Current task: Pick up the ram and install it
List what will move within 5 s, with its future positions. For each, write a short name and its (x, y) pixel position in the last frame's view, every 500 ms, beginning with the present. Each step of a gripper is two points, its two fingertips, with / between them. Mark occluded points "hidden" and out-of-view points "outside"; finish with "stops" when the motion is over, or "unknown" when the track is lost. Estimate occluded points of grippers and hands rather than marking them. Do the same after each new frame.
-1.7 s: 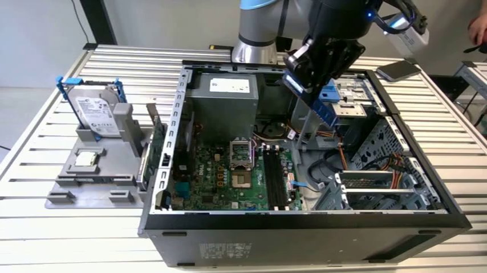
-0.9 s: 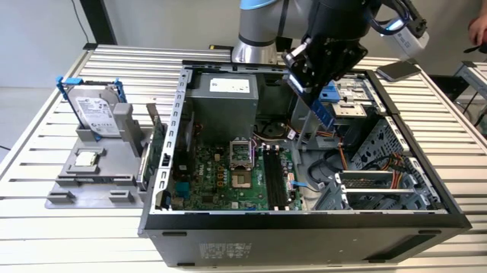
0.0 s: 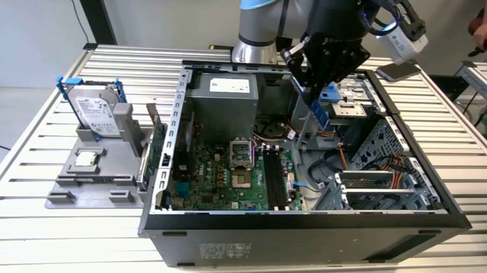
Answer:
blue RAM stick: (310, 100) (310, 100) (310, 100) (310, 101) (310, 101) (310, 101) (309, 102) (309, 103) (307, 105) (306, 109) (305, 112)
gripper: (309, 100)/(309, 100) (309, 100)/(309, 100) (309, 100)/(309, 100) (309, 100)/(309, 100) (309, 101)/(309, 101) (308, 102)/(308, 102) (308, 104)/(308, 104) (307, 105)/(307, 105) (306, 108)/(306, 108) (305, 111)/(305, 111) (304, 114)/(304, 114)

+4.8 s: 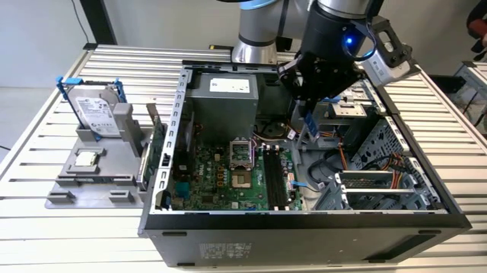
blue RAM stick: (306, 111) (305, 113) (304, 116) (303, 118) (302, 120) (302, 122) (301, 125) (300, 126) (300, 127) (299, 129) (298, 132)
gripper: (304, 113)/(304, 113) (304, 115)/(304, 115) (303, 117)/(303, 117) (302, 119)/(302, 119) (301, 121)/(301, 121) (301, 123)/(301, 123) (300, 125)/(300, 125) (300, 126)/(300, 126) (299, 128)/(299, 128) (299, 129)/(299, 129) (298, 132)/(298, 132)

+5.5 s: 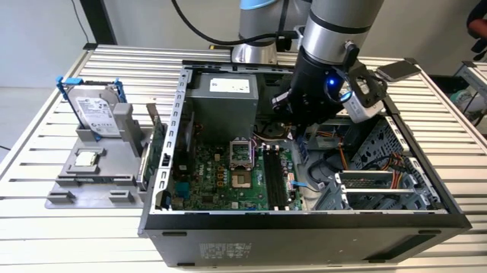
blue RAM stick: (297, 136) (295, 140) (294, 144) (292, 147) (291, 151) (289, 154) (288, 158) (288, 161) (288, 164) (287, 170) (286, 172)
gripper: (296, 135)/(296, 135) (296, 138)/(296, 138) (292, 141)/(292, 141) (291, 144)/(291, 144) (289, 147)/(289, 147) (288, 150)/(288, 150) (288, 155)/(288, 155) (288, 158)/(288, 158) (288, 163)/(288, 163) (287, 167)/(287, 167) (286, 168)/(286, 168)

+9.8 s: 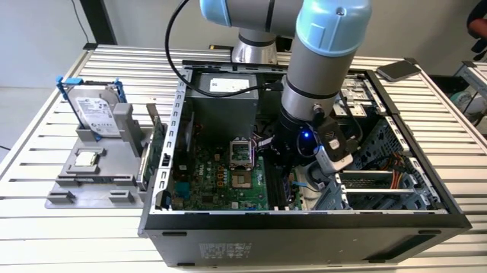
gripper: (284, 174)/(284, 174) (284, 175)/(284, 175) (284, 175)/(284, 175) (284, 175)/(284, 175) (283, 176)/(283, 176) (283, 176)/(283, 176) (298, 174)/(270, 174) (305, 173)/(263, 172) (308, 167)/(265, 166) (310, 162)/(266, 160) (287, 165)/(287, 165)

